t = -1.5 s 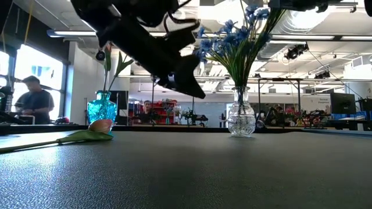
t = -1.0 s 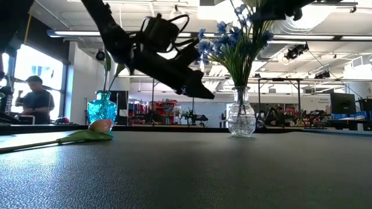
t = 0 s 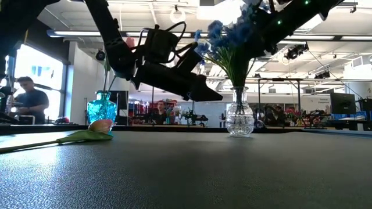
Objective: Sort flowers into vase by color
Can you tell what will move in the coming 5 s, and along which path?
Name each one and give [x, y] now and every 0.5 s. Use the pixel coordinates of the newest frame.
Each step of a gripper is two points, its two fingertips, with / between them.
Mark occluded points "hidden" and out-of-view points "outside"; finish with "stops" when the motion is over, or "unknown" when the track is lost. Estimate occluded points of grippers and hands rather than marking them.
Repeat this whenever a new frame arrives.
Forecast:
pink tulip: [71, 136] [71, 136] [71, 136] [71, 136] [71, 136] [71, 136] [71, 136] [71, 136] [74, 136] [87, 102] [103, 58]
blue flower stem: [242, 52] [248, 51] [255, 51] [257, 50] stops
left gripper: [221, 100]/[223, 97] [211, 90]/[213, 87] [202, 81]/[204, 78] [147, 79]/[150, 76] [81, 79]/[84, 77] [75, 100]/[83, 98] [68, 121]/[82, 119] [64, 138]/[80, 136] [71, 142]/[78, 140] [85, 110]/[91, 109] [102, 69]/[106, 68]
right gripper: [235, 60]/[234, 56] [243, 43]/[240, 35] [251, 26]/[247, 14] outside outside outside outside [258, 66]/[256, 63] [260, 69]/[258, 66] [259, 72]/[257, 68] [257, 74]/[255, 70]

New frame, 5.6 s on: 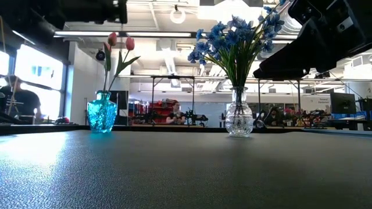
pink tulip: [121, 6] [113, 29] [112, 36] [111, 42] [108, 53] [108, 61] [109, 63] [110, 66] stops
left gripper: [122, 21]/[126, 20] [112, 33]/[118, 33] [111, 37]/[117, 37] [108, 41]/[118, 42] [104, 44]/[117, 45] [104, 45]/[118, 48] [111, 43]/[123, 47] [108, 43]/[121, 46] [103, 55]/[116, 55] [101, 68]/[113, 68] [97, 71]/[110, 71]

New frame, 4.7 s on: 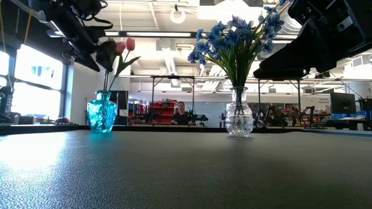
left gripper: [99, 71]/[112, 71] [101, 67]/[113, 65] [122, 51]/[129, 41] [140, 28]/[141, 13] [133, 34]/[132, 19] [126, 37]/[124, 23] [119, 34]/[117, 20] [112, 29]/[109, 14] [110, 23]/[103, 6] [108, 19]/[99, 2] [107, 20]/[97, 2]
right gripper: [255, 77]/[253, 73] [256, 77]/[253, 73] [263, 70]/[262, 66] [293, 45]/[292, 41] [303, 36]/[302, 32] [308, 43]/[306, 40] [311, 41]/[310, 37] [312, 38]/[310, 34] [302, 44]/[300, 41] [295, 51]/[293, 47] [291, 60]/[289, 56]

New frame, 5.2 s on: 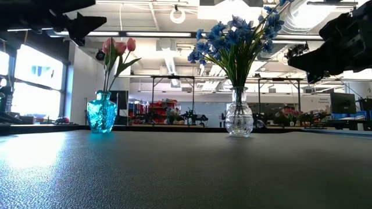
left gripper: [107, 20]/[96, 2] [102, 35]/[91, 22] [95, 41]/[93, 38] [87, 34]/[86, 31] [84, 32]/[83, 29] stops

